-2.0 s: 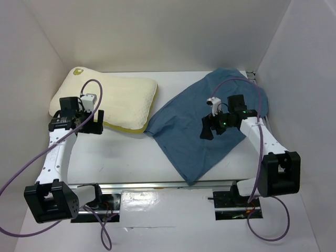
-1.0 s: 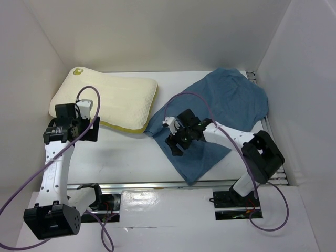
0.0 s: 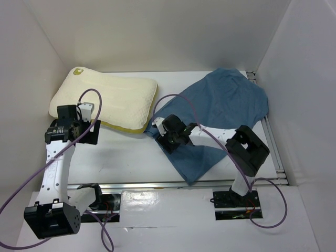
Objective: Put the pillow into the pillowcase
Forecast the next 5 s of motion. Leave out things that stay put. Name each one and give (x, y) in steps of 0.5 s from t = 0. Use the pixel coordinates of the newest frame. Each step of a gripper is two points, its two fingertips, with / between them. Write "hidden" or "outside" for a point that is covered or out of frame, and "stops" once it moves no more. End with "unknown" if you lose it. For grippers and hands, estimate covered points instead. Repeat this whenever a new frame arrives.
cream pillow with yellow edge: (105, 101) (105, 101) (105, 101) (105, 101) (105, 101) (105, 101) (105, 101) (106, 99) (107, 97) (112, 109) (108, 121)
robot's left gripper: (76, 136)/(95, 139) (76, 135)/(95, 139) (76, 134)/(95, 137) (77, 133)/(96, 137) (84, 124)/(101, 128) (106, 110)/(119, 121) (114, 100)/(124, 113) (124, 95)/(132, 109) (133, 101)/(134, 101) (128, 118)/(128, 118) (116, 122)/(116, 122)
robot's right gripper: (165, 151)/(171, 143) (165, 148)/(170, 143) (167, 145)/(167, 145) (175, 124)/(175, 124) (194, 115)/(194, 115) (195, 120)/(195, 120) (199, 119)/(199, 119) (198, 112)/(198, 112) (197, 112)/(197, 112) (195, 111)/(195, 111) (196, 108)/(196, 108)

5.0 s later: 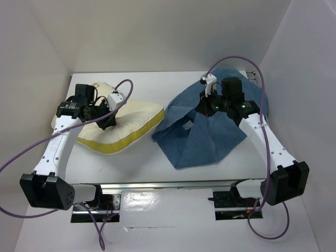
cream pillow with yellow edge: (108, 121) (104, 138) (104, 146) (109, 147) (115, 148) (120, 148) (121, 147) (122, 142) (119, 128) (117, 123) (119, 120)
robot's left gripper: (115, 123)/(115, 123) (110, 141)/(110, 141) (115, 150)/(115, 150) (124, 150)/(124, 150) (136, 153)/(136, 153) (138, 156)/(138, 156) (138, 158)/(138, 158) (140, 148)/(140, 148) (139, 129)/(139, 129) (136, 124)/(136, 124) (143, 119)/(143, 119)
robot's right gripper: (196, 109)/(196, 109) (195, 109)/(195, 109) (195, 107)/(195, 107) (194, 104)/(194, 104) (192, 103)/(192, 103) (192, 100)/(192, 100) (190, 101)/(190, 101) (191, 108)/(191, 108) (188, 118)/(188, 118) (174, 127)/(174, 127) (166, 119)/(166, 119)

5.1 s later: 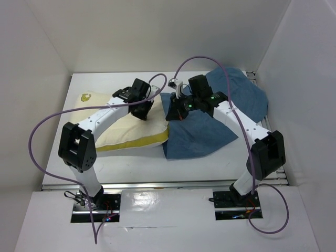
cream pillow with yellow edge: (120, 120) (121, 116) (112, 105) (112, 107) (115, 112) (117, 115) (117, 116) stops
blue pillowcase: (211, 113) (211, 109) (211, 103) (211, 105) (211, 108) (211, 109) stops
robot's left gripper: (144, 118)/(144, 118) (148, 113)/(148, 113) (140, 102)/(140, 102) (146, 105)/(146, 105) (145, 114)/(145, 114) (142, 115)/(151, 115) (128, 104)/(138, 105) (123, 103)/(133, 106) (124, 98)/(134, 102) (123, 91)/(136, 96) (132, 91)/(139, 97)
robot's right gripper: (166, 119)/(166, 119) (165, 119)/(165, 119) (162, 119)/(162, 119) (151, 112)/(151, 112) (151, 110)/(151, 110) (155, 112)/(161, 108) (170, 99)/(177, 96) (163, 95)/(170, 92) (162, 98)/(165, 97) stops

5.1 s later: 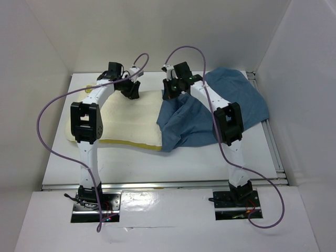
blue pillowcase: (211, 111) (210, 113) (208, 115) (207, 115) (208, 104) (209, 100) stops
robot's left gripper: (135, 94)/(139, 98) (140, 100)/(140, 100) (144, 100)/(144, 100) (142, 100)/(142, 100) (130, 88)/(131, 89) (116, 94)/(124, 98) (122, 119)/(126, 129) (126, 124)/(129, 137) (130, 128)/(132, 140) (135, 128)/(135, 129) (134, 128)/(135, 129)
robot's right gripper: (163, 99)/(163, 99) (159, 95)/(159, 95) (147, 94)/(147, 94) (147, 101)/(153, 98) (156, 84)/(165, 79) (167, 116)/(175, 111) (173, 127)/(181, 121) (174, 134)/(182, 129) (170, 136)/(179, 132) (171, 137)/(178, 134) (169, 132)/(175, 130)

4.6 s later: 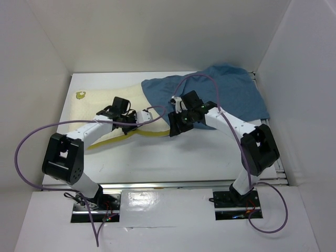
cream pillow with yellow edge: (117, 113) (117, 113) (118, 110) (119, 105) (123, 103) (128, 102) (132, 102) (132, 104) (132, 105) (131, 106) (136, 100)
blue pillowcase: (209, 99) (209, 99) (210, 99) (211, 99) (210, 102) (208, 106) (207, 110) (209, 109) (209, 109) (209, 109) (213, 105)
robot's left gripper: (135, 128)/(135, 129) (134, 128)/(135, 129) (134, 126)/(135, 128) (133, 119)/(134, 120) (135, 112)/(136, 112) (138, 111)/(139, 111) (143, 110)/(145, 110) (140, 114)/(148, 116) (127, 109)/(137, 123) (129, 125)/(134, 141) (137, 117)/(139, 126)
robot's right gripper: (170, 136)/(178, 132) (170, 131)/(174, 130) (168, 125)/(168, 125) (167, 132)/(167, 132) (157, 122)/(157, 122) (140, 123)/(140, 123) (136, 119)/(136, 119) (153, 116)/(158, 112) (165, 116)/(171, 112) (170, 117)/(177, 113) (171, 117)/(178, 113)

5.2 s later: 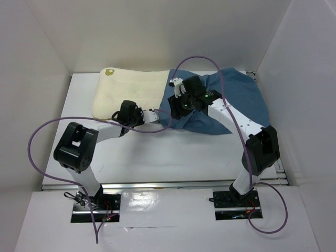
cream pillow with yellow edge: (139, 96) (143, 94) (142, 94) (140, 98) (139, 101) (139, 100) (139, 99) (141, 100) (141, 111) (140, 116) (141, 117)
blue pillowcase: (215, 102) (222, 101) (224, 101) (225, 102) (225, 102) (224, 102) (219, 105) (211, 115) (209, 125) (208, 128) (208, 128)
robot's left gripper: (139, 117)/(139, 117) (149, 105)/(149, 105) (152, 95)/(152, 95) (150, 100)/(150, 100) (149, 102)/(149, 102) (150, 102)/(150, 102) (149, 100)/(149, 100) (149, 101)/(149, 101) (139, 134)/(140, 135) (136, 100)/(145, 113) (143, 92)/(149, 103)
robot's right gripper: (172, 116)/(178, 112) (173, 117)/(179, 111) (173, 122)/(180, 116) (181, 112)/(189, 107) (184, 106)/(191, 101) (179, 99)/(187, 95) (166, 99)/(166, 99) (154, 114)/(156, 112) (175, 95)/(184, 90) (175, 99)/(185, 96) (174, 99)/(183, 96)

